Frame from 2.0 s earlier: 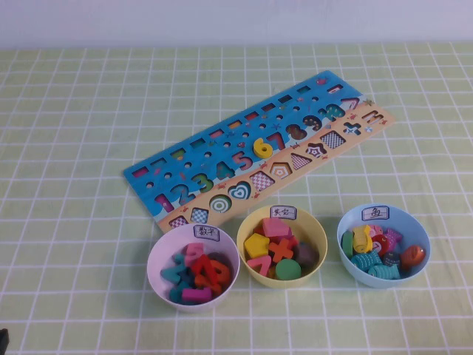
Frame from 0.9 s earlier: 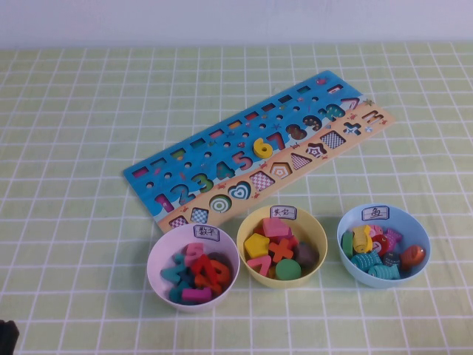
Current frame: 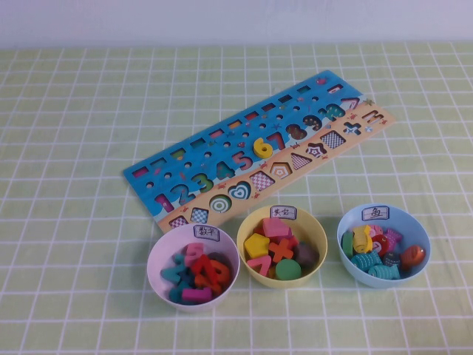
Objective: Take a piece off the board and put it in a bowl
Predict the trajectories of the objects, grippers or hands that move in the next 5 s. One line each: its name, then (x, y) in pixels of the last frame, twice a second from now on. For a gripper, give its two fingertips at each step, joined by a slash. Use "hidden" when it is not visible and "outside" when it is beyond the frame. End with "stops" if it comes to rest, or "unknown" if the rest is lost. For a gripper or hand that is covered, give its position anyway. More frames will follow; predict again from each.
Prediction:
robot's left gripper: outside (47, 211)/(47, 211) (161, 146)/(161, 146) (232, 118)/(237, 122) (240, 109)/(268, 128) (250, 128)/(275, 146) (253, 141)/(274, 156) (257, 141)/(268, 148) (254, 131)/(262, 137) (247, 123)/(273, 138) (253, 136)/(276, 149)

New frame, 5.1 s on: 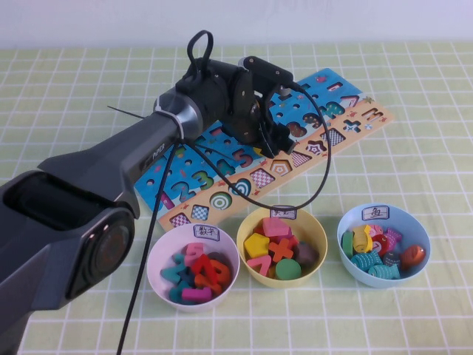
yellow number 6 piece: (262, 146) (262, 146) (262, 146) (260, 148) (259, 151) (257, 154) (256, 156) hidden (185, 250) stops
robot's left gripper: (254, 136)/(277, 149) (255, 137)/(277, 149) (258, 141)/(274, 149) (255, 137)/(271, 145) (253, 125)/(269, 134) (253, 118)/(270, 128) (233, 150)/(250, 162) (184, 234)/(204, 245) (183, 208)/(219, 228) (169, 124)/(171, 125) (148, 179)/(149, 179)

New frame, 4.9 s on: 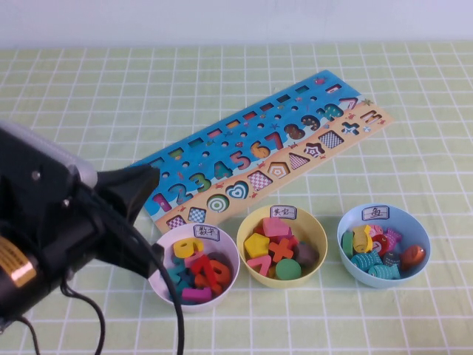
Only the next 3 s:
robot's left gripper: (148, 177)/(149, 177) (134, 167)/(135, 167) (27, 263)/(27, 263) outside outside outside outside

